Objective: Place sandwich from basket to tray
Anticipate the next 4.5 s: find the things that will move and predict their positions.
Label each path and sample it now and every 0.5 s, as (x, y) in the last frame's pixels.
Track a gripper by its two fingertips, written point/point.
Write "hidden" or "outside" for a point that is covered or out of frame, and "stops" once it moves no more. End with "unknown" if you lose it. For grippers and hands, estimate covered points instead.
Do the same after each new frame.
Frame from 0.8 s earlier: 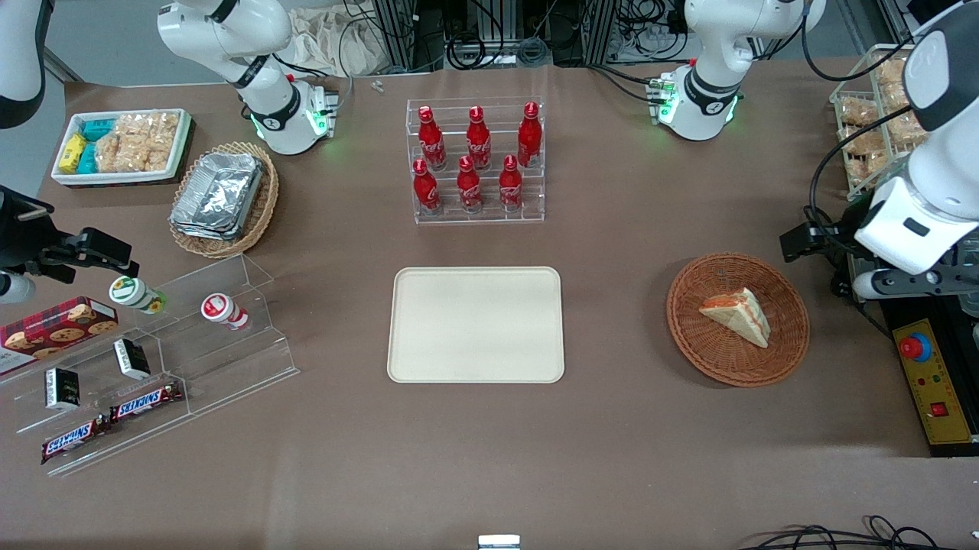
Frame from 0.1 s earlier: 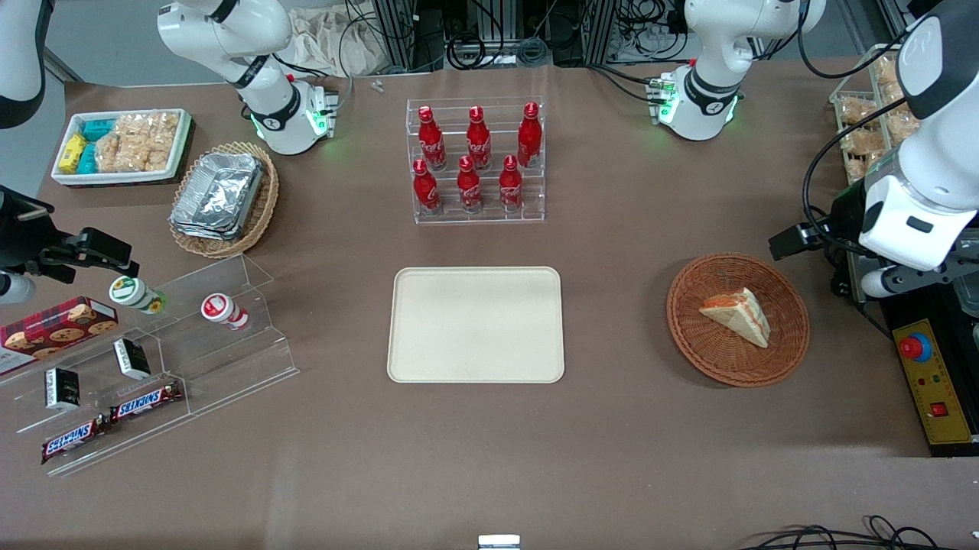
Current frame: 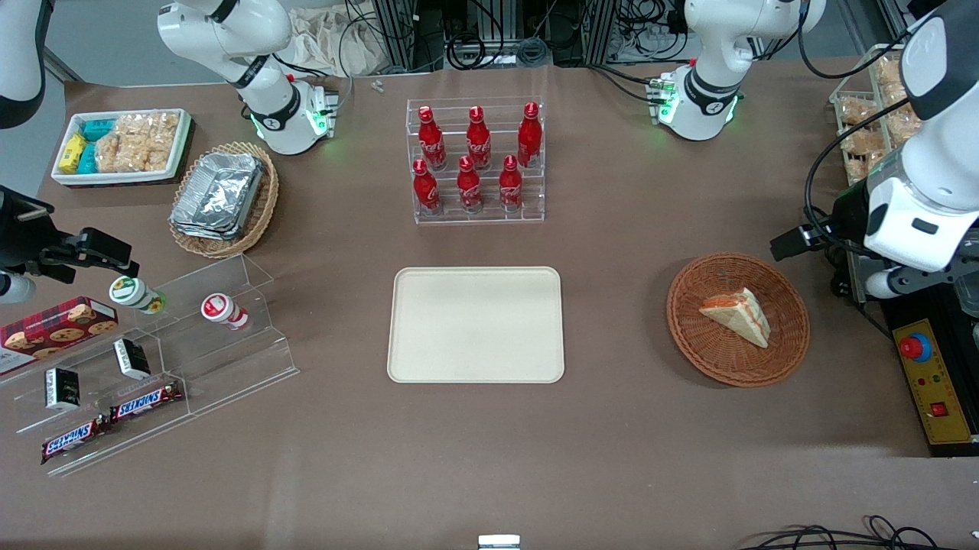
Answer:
triangular sandwich: (739, 315) (739, 315) (739, 315) (740, 316) (740, 315) (711, 288) (590, 294) (540, 311) stops
right gripper: (773, 241)/(777, 258) (756, 287)/(763, 301) (746, 299)/(743, 313) (741, 308)/(730, 323) (744, 306)/(733, 321) (713, 272)/(698, 283) (606, 291)/(574, 290) (554, 313)/(527, 312) (553, 325)/(526, 325) (595, 332)/(563, 337)

